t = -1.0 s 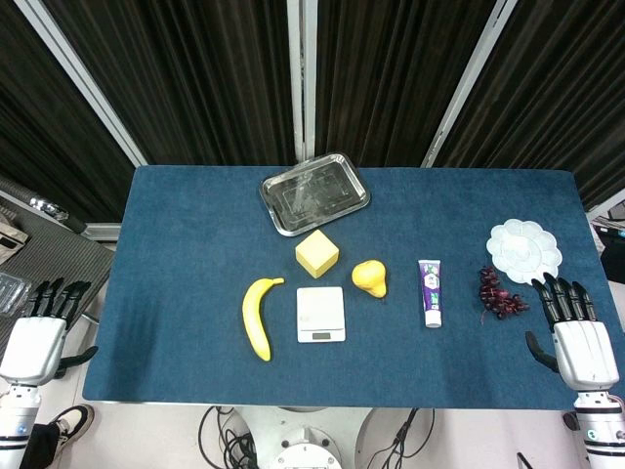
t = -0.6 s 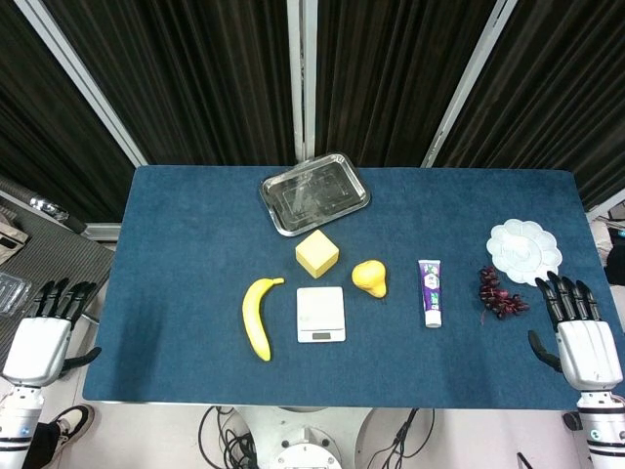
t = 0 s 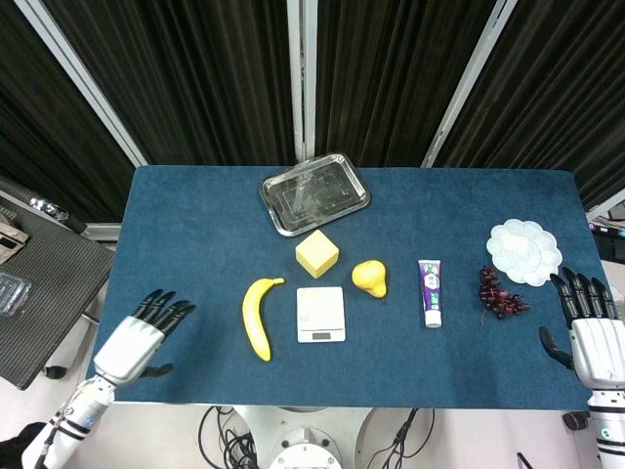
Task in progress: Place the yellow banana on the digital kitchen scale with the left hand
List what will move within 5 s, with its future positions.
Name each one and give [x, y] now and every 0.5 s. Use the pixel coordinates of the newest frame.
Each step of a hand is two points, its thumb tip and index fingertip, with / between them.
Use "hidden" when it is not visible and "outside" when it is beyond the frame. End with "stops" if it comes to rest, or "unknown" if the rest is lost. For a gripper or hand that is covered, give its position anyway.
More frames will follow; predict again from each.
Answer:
left robot hand: [173, 366]/[195, 307] [239, 388]/[275, 335] [266, 389]/[300, 338] [277, 380]/[307, 335] [281, 376]/[311, 332] [282, 375]/[311, 332] [285, 375]/[313, 335] [284, 376]/[313, 334] [280, 365]/[310, 316] [270, 342]/[288, 289] [263, 330]/[268, 274]
right robot hand: [542, 327]/[552, 275] [549, 324]/[560, 271] [557, 326]/[569, 274] [561, 325]/[573, 273] [561, 324]/[574, 272] [562, 323]/[576, 272] [562, 324]/[576, 272] [562, 325]/[576, 272] [559, 327]/[572, 274] stops

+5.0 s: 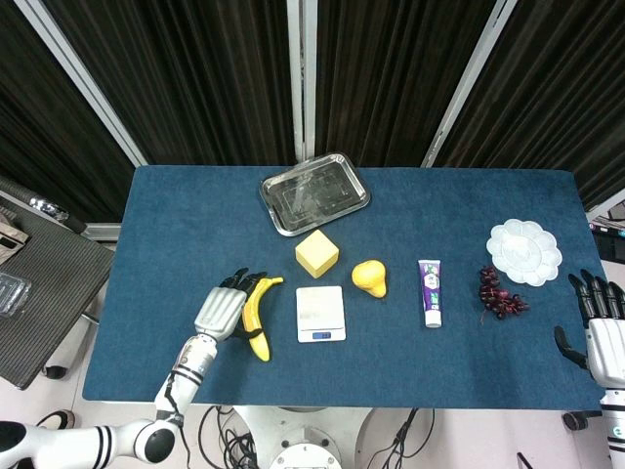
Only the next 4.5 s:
yellow banana: [255, 316] [255, 316] [246, 315] [244, 313] [279, 312] [322, 310] [336, 304] stops
left robot hand: [263, 330]/[268, 274] [277, 331]/[273, 272] [258, 327]/[255, 271] [247, 323]/[250, 284] [279, 326]/[289, 287] [326, 319]/[338, 288] [339, 314]/[354, 285] [340, 312]/[356, 282] [279, 304]/[290, 269] [195, 294]/[202, 255]

